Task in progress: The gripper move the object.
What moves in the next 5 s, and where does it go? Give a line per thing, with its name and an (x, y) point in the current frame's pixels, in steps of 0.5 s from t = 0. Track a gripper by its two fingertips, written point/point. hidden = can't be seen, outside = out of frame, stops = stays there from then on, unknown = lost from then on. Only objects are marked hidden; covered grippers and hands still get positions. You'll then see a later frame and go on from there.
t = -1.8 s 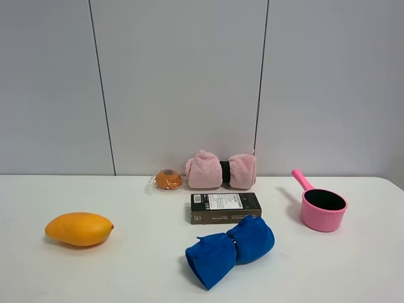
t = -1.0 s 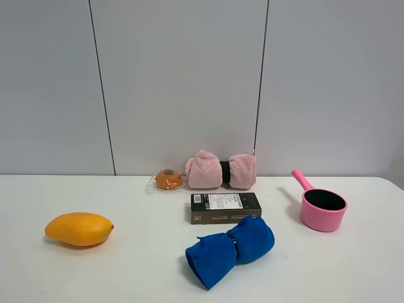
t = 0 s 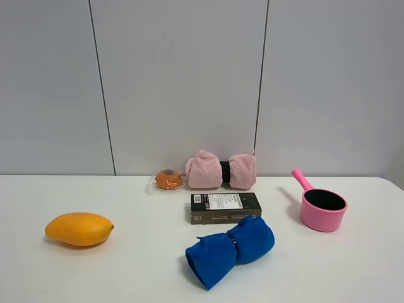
dark cardboard box with white label: (226, 208) (226, 208) (226, 208) (226, 208) (226, 208) (226, 208) (226, 208) (226, 208) (219, 196) (188, 143) (158, 91)
black robot gripper: outside outside outside (262, 130)/(285, 114) (242, 182)/(247, 170) (231, 210)/(239, 194) (223, 222)/(233, 203) (219, 226)/(229, 206) (209, 212)/(220, 194) (176, 156)/(191, 140) (143, 100)/(163, 87)

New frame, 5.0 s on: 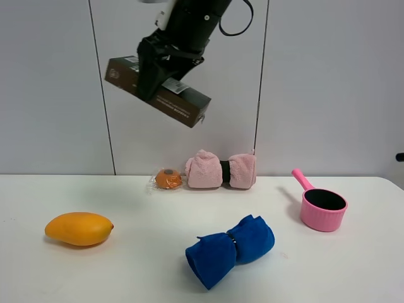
dark cardboard box with white label: (158, 91) (58, 152) (60, 243) (76, 271) (81, 265) (80, 267) (83, 275) (85, 282) stops
black robot gripper: (143, 100)/(163, 87) (41, 168)/(70, 150) (48, 267)/(68, 239) (61, 295)/(78, 263) (64, 286)/(83, 257) (63, 288)/(83, 259) (65, 295)/(86, 263) (38, 248)/(84, 203) (80, 148)/(121, 127) (125, 45)/(159, 50) outside

